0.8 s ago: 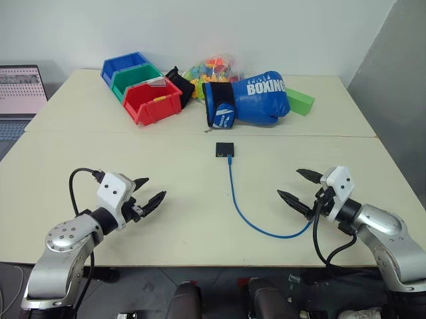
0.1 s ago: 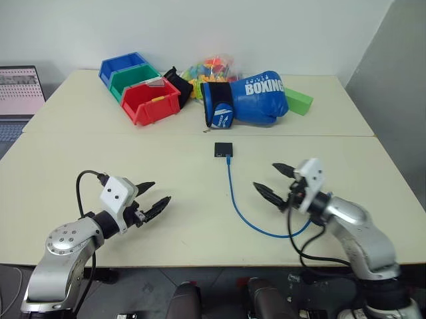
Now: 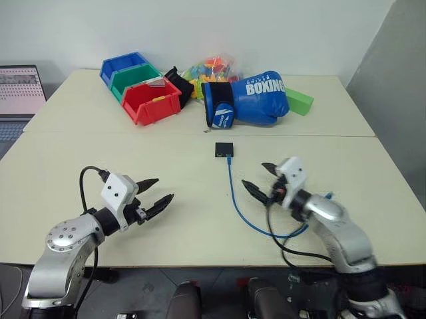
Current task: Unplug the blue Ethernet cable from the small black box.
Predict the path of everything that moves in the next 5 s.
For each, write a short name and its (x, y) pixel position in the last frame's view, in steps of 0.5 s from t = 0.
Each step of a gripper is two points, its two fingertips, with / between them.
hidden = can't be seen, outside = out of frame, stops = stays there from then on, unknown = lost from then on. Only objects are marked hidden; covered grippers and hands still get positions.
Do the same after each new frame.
small black box: (224, 150) (223, 150) (223, 150) (219, 157) (208, 174) (197, 191) (195, 194) (197, 198) (198, 204) stops
blue Ethernet cable: (261, 230) (261, 230) (262, 230) (269, 229) (281, 226) (293, 223) (296, 222) (297, 226) (296, 231) stops
left gripper: (159, 179)/(174, 194) (164, 177)/(178, 193) (168, 176)/(181, 192) (174, 177)/(185, 193) (182, 184)/(189, 196) (189, 191)/(193, 199) (192, 193)/(195, 198) (194, 198)/(197, 203) (195, 205)/(198, 210) stops
right gripper: (261, 163)/(241, 179) (248, 161)/(235, 171) (235, 158)/(228, 163) (229, 161)/(225, 164) (222, 170)/(220, 175) (215, 180)/(215, 186) (214, 180)/(215, 187) (218, 184)/(220, 200) (218, 186)/(217, 205) (214, 190)/(212, 204) (212, 193)/(209, 206)

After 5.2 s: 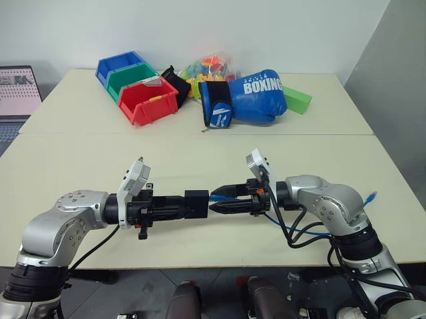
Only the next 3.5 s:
small black box: (196, 204) (197, 205) (199, 212) (180, 205) (180, 193) (161, 149) (154, 145) (150, 149)
blue Ethernet cable: (296, 229) (295, 233) (296, 238) (311, 238) (311, 216) (311, 208) stops
left gripper: (193, 205)/(195, 211) (194, 206)/(196, 211) (195, 212)/(196, 218) (178, 206)/(179, 211) (178, 195)/(181, 200) (159, 151)/(164, 156) (151, 144)/(159, 147) (138, 163)/(156, 170)
right gripper: (211, 193)/(208, 207) (212, 197)/(210, 204) (214, 204)/(212, 210) (240, 191)/(238, 197) (252, 158)/(248, 162) (246, 139)/(233, 154) (225, 145)/(211, 168) (225, 151)/(212, 175)

